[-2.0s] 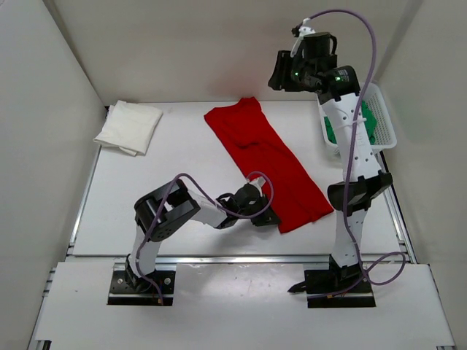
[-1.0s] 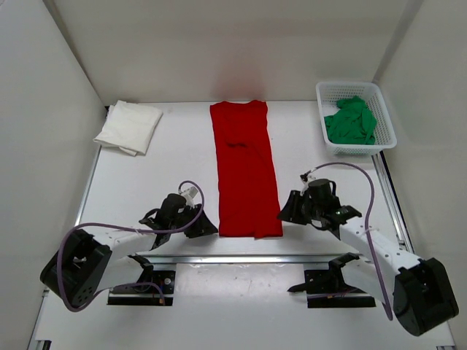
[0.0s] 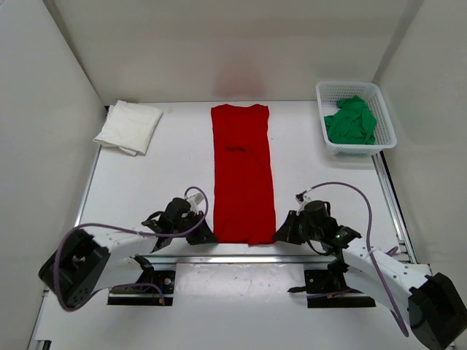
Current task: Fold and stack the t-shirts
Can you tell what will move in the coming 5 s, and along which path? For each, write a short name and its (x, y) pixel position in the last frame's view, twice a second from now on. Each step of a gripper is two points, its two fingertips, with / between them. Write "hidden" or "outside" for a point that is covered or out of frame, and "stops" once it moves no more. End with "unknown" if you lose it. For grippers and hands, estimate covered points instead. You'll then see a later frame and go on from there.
red t-shirt: (243, 175) (240, 167) (241, 152) (240, 149) (240, 150) (239, 151) (239, 152) (239, 153) (238, 158) (237, 166) (236, 167)
robot's left gripper: (217, 240)/(217, 240) (210, 203)/(210, 203) (215, 165)/(215, 165) (210, 157)/(215, 154) (230, 179)/(232, 178) (218, 192)/(221, 189) (202, 187)/(208, 184) (208, 191)/(210, 189) (206, 200)/(206, 200) (204, 206)/(204, 206) (206, 144)/(206, 144)
robot's right gripper: (273, 237)/(274, 237) (270, 194)/(272, 194) (269, 158)/(270, 158) (267, 148)/(272, 151) (251, 156)/(253, 156) (258, 181)/(260, 181) (266, 193)/(274, 195) (262, 193)/(264, 194) (264, 205)/(265, 205) (265, 206)/(266, 206) (266, 139)/(268, 139)

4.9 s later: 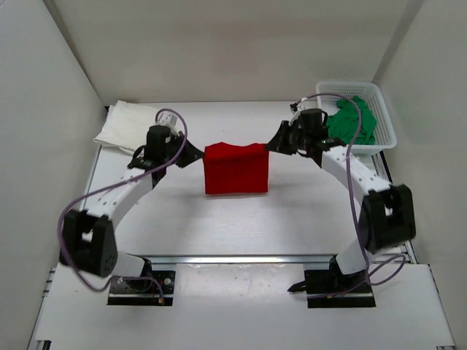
red t-shirt: (236, 168) (234, 163) (234, 163) (234, 164) (234, 165) (230, 164) (228, 161) (228, 145) (195, 132) (132, 134) (131, 134)
robot's left gripper: (204, 154)/(204, 154) (201, 146)/(202, 145) (212, 161)/(215, 159) (211, 180)/(213, 179) (213, 146)/(215, 145) (195, 155)/(201, 149) (192, 181)/(200, 174) (215, 164)/(215, 163) (187, 100)/(187, 99) (117, 161)/(122, 143) (170, 138)/(181, 125)
robot's right gripper: (266, 147)/(268, 147) (262, 129)/(267, 131) (254, 163)/(256, 164) (259, 174)/(260, 174) (246, 138)/(247, 138) (250, 143)/(253, 144) (254, 146)/(260, 147) (252, 165)/(258, 167) (257, 174)/(263, 176) (249, 183)/(254, 184) (258, 165)/(259, 166)

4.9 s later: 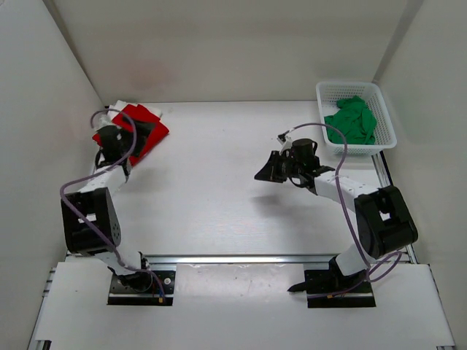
green t-shirt: (351, 122) (351, 122) (351, 122) (351, 122) (350, 122) (343, 104) (289, 137) (250, 178) (252, 186) stops
robot's left gripper: (146, 140)/(155, 125) (242, 186)/(259, 188) (244, 206)/(251, 207) (240, 203)/(246, 204) (236, 200)/(242, 200) (232, 195)/(236, 195) (200, 186)/(203, 182) (182, 179)/(186, 174) (193, 192)/(201, 189) (177, 213)/(187, 207) (187, 208)/(187, 208)
robot's right gripper: (255, 176)/(256, 176) (329, 115)/(332, 117) (344, 123)/(357, 128) (337, 125)/(351, 131) (342, 126)/(344, 127) (349, 62)/(351, 62) (278, 50)/(280, 49) (286, 130)/(287, 131) (279, 162)/(280, 163) (257, 221)/(266, 220) (259, 216)/(260, 216)

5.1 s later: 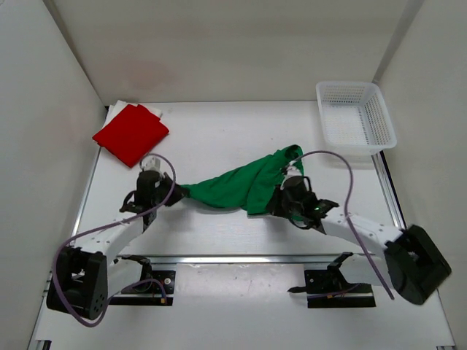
green t-shirt: (252, 184) (251, 184) (247, 184) (247, 184) (247, 184) (234, 176) (165, 158) (154, 173) (155, 178) stops
robot's left gripper: (188, 190)/(188, 190) (180, 186)/(183, 185) (164, 207)/(169, 202) (165, 192)/(169, 187) (169, 185)/(169, 185) (163, 123)/(163, 123) (134, 81)/(134, 81) (145, 118)/(145, 118) (149, 129)/(149, 129) stops
robot's right gripper: (267, 206)/(268, 207) (284, 206)/(285, 207) (287, 214)/(289, 215) (281, 217)/(282, 217) (281, 215)/(283, 215) (289, 159)/(291, 159) (281, 94)/(283, 94) (209, 202)/(212, 200) (175, 200)/(179, 198) (171, 204)/(177, 202) (170, 205)/(173, 204)

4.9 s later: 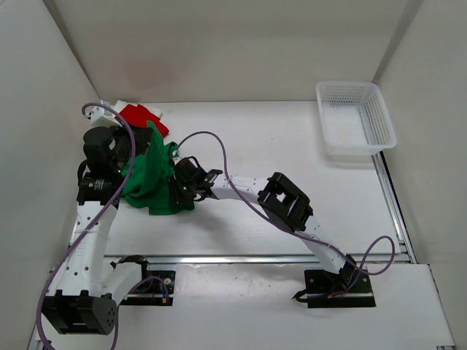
green t-shirt: (156, 176) (158, 178) (232, 184) (233, 159) (233, 148) (230, 118) (220, 118) (224, 154) (228, 165) (226, 157) (225, 152)
robot's left gripper: (150, 128)/(150, 128) (154, 133)/(154, 133) (161, 132)/(161, 132) (120, 82)/(120, 82) (151, 117)/(151, 117) (132, 40)/(132, 40) (138, 128)/(138, 128) (153, 192)/(153, 192) (154, 190)/(154, 190) (150, 163)/(150, 163) (152, 162)/(154, 159)
robot's right gripper: (170, 205)/(174, 204) (187, 207)/(188, 206) (269, 147)/(271, 147) (337, 72)/(340, 72) (316, 73)/(318, 73) (348, 19)/(349, 19) (314, 131)/(315, 131) (303, 204)/(305, 204) (300, 205)/(301, 205) (295, 149)/(296, 149) (291, 139)/(292, 139)

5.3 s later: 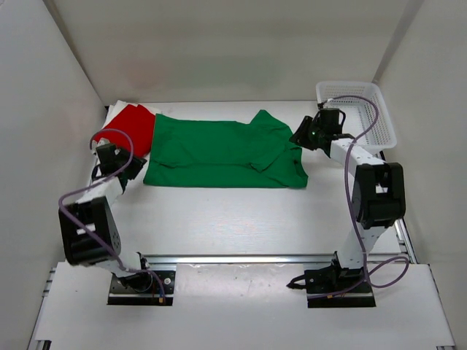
green t-shirt: (225, 152) (225, 152) (226, 153) (239, 159) (237, 174) stops
robot's left gripper: (143, 165)/(146, 160) (147, 187)/(151, 180) (152, 181)/(152, 181) (160, 181)/(160, 181) (151, 208)/(157, 200) (163, 189)/(167, 187) (187, 195)/(190, 193) (177, 197)/(179, 195) (154, 205)/(157, 200) (149, 210)/(154, 203) (152, 206)/(155, 202)
robot's right gripper: (291, 139)/(297, 142) (302, 181)/(308, 184) (303, 183)/(305, 185) (318, 191)/(319, 192) (318, 203)/(326, 210) (282, 189)/(285, 190) (272, 193)/(277, 194) (265, 184)/(267, 185) (272, 178)/(278, 179) (305, 200)/(313, 204) (312, 206)/(322, 213)

